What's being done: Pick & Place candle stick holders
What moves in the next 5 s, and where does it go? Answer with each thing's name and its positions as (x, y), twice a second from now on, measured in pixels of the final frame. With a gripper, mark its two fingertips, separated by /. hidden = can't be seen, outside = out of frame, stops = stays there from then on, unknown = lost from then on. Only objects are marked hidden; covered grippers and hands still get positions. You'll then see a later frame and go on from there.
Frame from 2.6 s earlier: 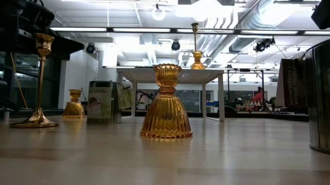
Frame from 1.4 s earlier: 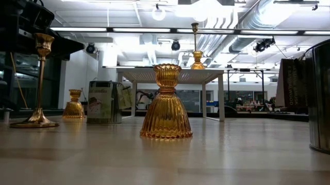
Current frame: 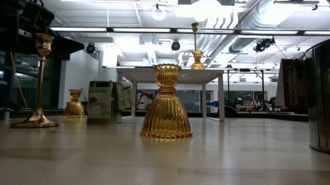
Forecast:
tall brass candlestick holder: hidden hidden hidden (286, 42) (249, 26) (211, 10) (185, 5) (170, 4) (155, 3) (151, 4) (152, 5)
robot's left gripper: (82, 48)/(82, 48) (82, 48)/(82, 48) (82, 48)/(82, 48) (83, 48)/(83, 48) (82, 44)/(82, 44) (82, 35)/(82, 35) (83, 34)/(83, 34) (91, 19)/(87, 9) (119, 5)/outside outside outside
robot's right gripper: outside outside (318, 53)/(318, 53) (276, 33)/(276, 33) (234, 11)/(234, 11) outside outside outside outside outside outside

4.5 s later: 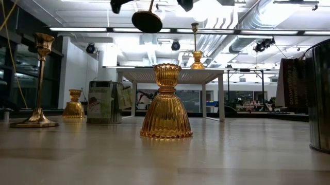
tall brass candlestick holder: (151, 4) (152, 5) (153, 6) (153, 6) (153, 9) (154, 16) (157, 26) (168, 38) (174, 45) (174, 50) (174, 53)
robot's left gripper: outside outside outside outside outside outside (160, 10)/(160, 10) (175, 30)/(175, 29) (178, 40)/(178, 40) (179, 44)/(179, 43) (178, 47)/(178, 47)
robot's right gripper: outside outside outside outside outside outside/(191, 7) (226, 1)/(226, 8) (247, 16)/(247, 20) (251, 20)/(252, 23) (247, 19)/(248, 22) (244, 20)/(246, 24)

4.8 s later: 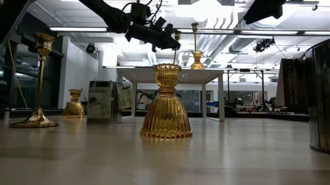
tall brass candlestick holder: (175, 52) (172, 53) (170, 54) stops
robot's left gripper: (179, 45)/(179, 45) (175, 49)/(175, 49) (175, 49)/(175, 49) (174, 51)/(174, 50) (174, 50)/(175, 49) (173, 51)/(176, 49) (165, 50)/(168, 47) (153, 55)/(156, 52) (123, 52)/(125, 48) (78, 41)/(79, 36) (32, 53)/(29, 47)

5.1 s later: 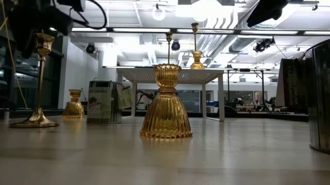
short brass candlestick holder: (39, 81) (39, 81) (39, 81) (39, 81) (40, 81) (41, 81) (42, 82) (48, 82) (51, 71) (67, 33) (102, 13)
robot's left gripper: (24, 57)/(19, 50) (12, 78)/outside (41, 80)/(24, 64) (29, 85)/(5, 67) (43, 88)/(26, 79) (53, 89)/(42, 82) (58, 86)/(49, 79) (57, 80)/(54, 78) (57, 71)/(56, 71) (73, 24)/(73, 23) (106, 3)/(106, 3)
robot's right gripper: (248, 23)/(249, 26) (246, 26)/(246, 29) (243, 30)/(243, 33) stops

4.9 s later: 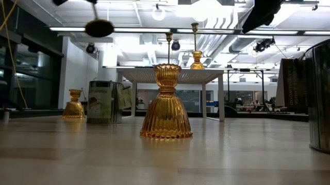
short brass candlestick holder: (96, 10) (129, 25) (140, 41) (145, 53) (146, 53) (146, 53) (146, 53) (145, 53) (146, 55) stops
robot's left gripper: (99, 2)/(99, 1) (131, 19)/(132, 19) (144, 42)/(145, 42) (147, 54)/(147, 54) (147, 54)/(147, 54) (148, 54)/(148, 54) (147, 53)/(148, 53) (146, 55)/(146, 55) (146, 56)/(146, 56) (147, 61)/(148, 61) (146, 61)/(147, 61)
robot's right gripper: (244, 29)/(243, 32) (242, 29)/(242, 32) (241, 28)/(242, 31) (241, 28)/(242, 31) (240, 27)/(241, 30) (236, 24)/(237, 27) stops

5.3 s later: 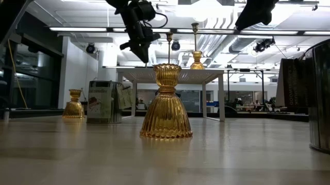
robot's left gripper: (144, 63)/(146, 62) (145, 62)/(148, 61) (138, 60)/(146, 60) (137, 56)/(145, 55) (135, 55)/(143, 54) (129, 46)/(132, 45) (153, 35)/(153, 35) (173, 40)/(173, 40) (174, 60)/(174, 60) (154, 60)/(154, 60) (142, 51)/(142, 51)

